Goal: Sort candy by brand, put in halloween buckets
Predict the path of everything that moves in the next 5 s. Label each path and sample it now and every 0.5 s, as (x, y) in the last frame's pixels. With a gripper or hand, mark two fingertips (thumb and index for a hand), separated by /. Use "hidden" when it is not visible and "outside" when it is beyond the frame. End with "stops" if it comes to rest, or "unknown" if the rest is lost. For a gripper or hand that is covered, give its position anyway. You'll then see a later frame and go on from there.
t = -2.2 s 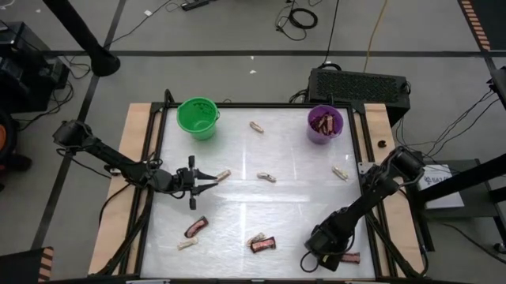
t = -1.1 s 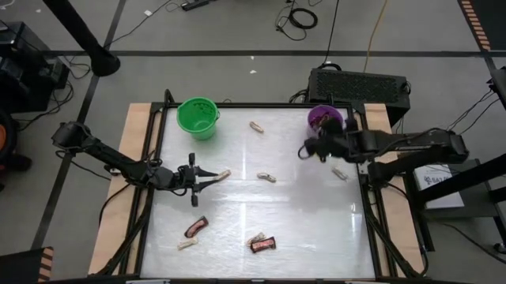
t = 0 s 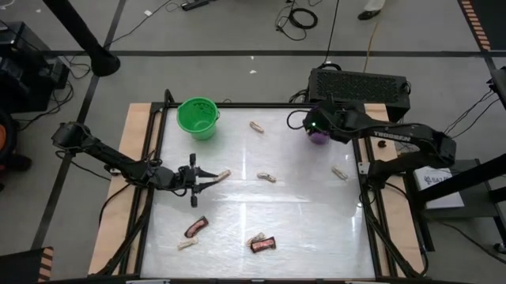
brown and red candy bar: (263, 245) (263, 245) (263, 245) (263, 245) (263, 243) (263, 243) (265, 234) (272, 214) (278, 194) (317, 127) hidden
robot's right gripper: (321, 112)/(328, 109) (278, 189)/(280, 180) (277, 272)/(272, 261) (270, 260)/(268, 252) (269, 255)/(267, 248) (269, 246)/(268, 240) (270, 243)/(269, 237) (270, 241)/(270, 241) (284, 193)/(284, 193) (324, 132)/(324, 132) (333, 123)/(333, 123)

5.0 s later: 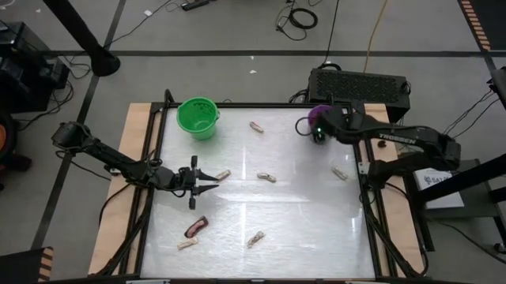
brown and red candy bar: (196, 227) (196, 227) (196, 227) (196, 227) (196, 227) (196, 227) (195, 226) (225, 212) hidden hidden hidden
robot's left gripper: (219, 180)/(219, 186) (219, 180)/(219, 186) (219, 181)/(219, 186) (212, 191)/(212, 196) (213, 188)/(213, 193) (214, 187)/(214, 192) (214, 186)/(214, 191) stops
robot's right gripper: (333, 123)/(333, 123) (328, 123)/(333, 121) (299, 126)/(303, 123) (241, 188)/(242, 182) (202, 228)/(202, 218) (205, 231)/(203, 216) (204, 223)/(204, 218) (222, 207)/(222, 207) (275, 150)/(275, 149) (326, 111)/(326, 111) (329, 118)/(330, 117)

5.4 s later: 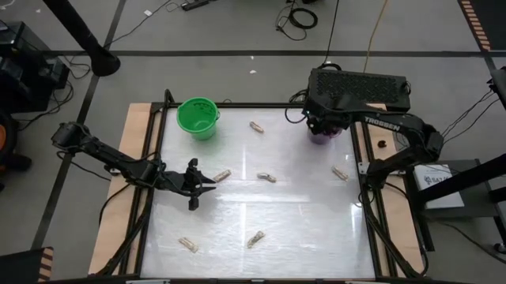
robot's left gripper: (216, 183)/(216, 188) (215, 183)/(215, 188) (222, 171)/(223, 176) (252, 171)/(253, 177) (263, 171)/(265, 183) (262, 176)/(263, 184) (261, 179)/(262, 184) (261, 176)/(261, 179) (235, 149)/(236, 153) (200, 126)/(202, 130) (188, 111)/(191, 114)
robot's right gripper: (328, 116)/(335, 112) (293, 145)/(298, 138) (276, 194)/(278, 186) (280, 195)/(280, 189) (281, 194)/(281, 189) (281, 198)/(281, 194) stops

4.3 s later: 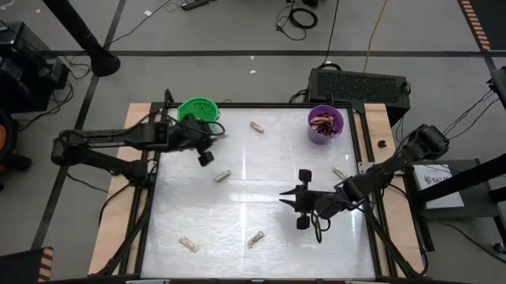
small cream wrapped candy: (223, 176) (223, 176) (223, 176) (223, 176) (223, 176) (223, 176) (223, 176) (223, 176) (223, 176) (223, 174) (222, 166)
robot's left gripper: (214, 135)/(216, 138) (189, 113)/(192, 116) (189, 109)/(192, 113) (189, 103)/(195, 112) (206, 121)/(210, 131) (211, 170)/(212, 181) (215, 168)/(218, 178) (219, 171)/(222, 181) (221, 173)/(224, 183) stops

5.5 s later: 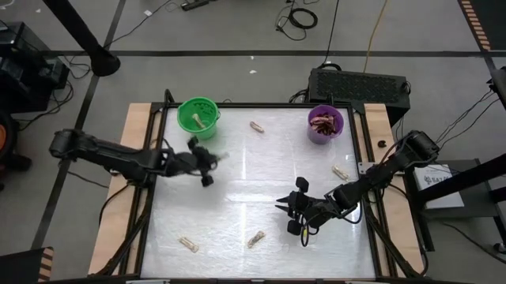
small cream wrapped candy: (221, 158) (203, 120) (197, 111) (206, 127) stops
robot's left gripper: (220, 156)/(221, 159) (197, 110)/(199, 112) (195, 114)/(198, 117) (200, 121)/(204, 126) (206, 195)/(202, 202) (190, 240)/(183, 248) (193, 247)/(186, 255) (192, 244)/(186, 252) (191, 241)/(186, 248) (188, 240)/(185, 245) (200, 237)/(197, 240)

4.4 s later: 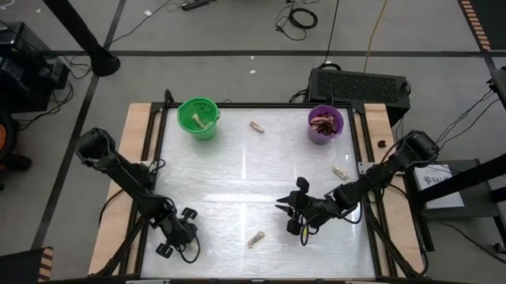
small cream wrapped candy: hidden hidden (226, 163) (201, 100) hidden hidden hidden (204, 121) stops
human hand: outside outside outside outside outside outside outside (242, 282)/(247, 277) (240, 282)/(247, 271) (236, 280)/(244, 267) (230, 282)/(232, 271)
robot's left gripper: (189, 240)/(185, 245) (194, 239)/(192, 243) (224, 161)/(225, 165) (200, 104)/(202, 106) (196, 105)/(199, 108) (203, 104)/(209, 110) (249, 125)/(252, 133) (264, 129)/(263, 137) (263, 124)/(263, 132) (259, 125)/(258, 132) (257, 129)/(257, 132)

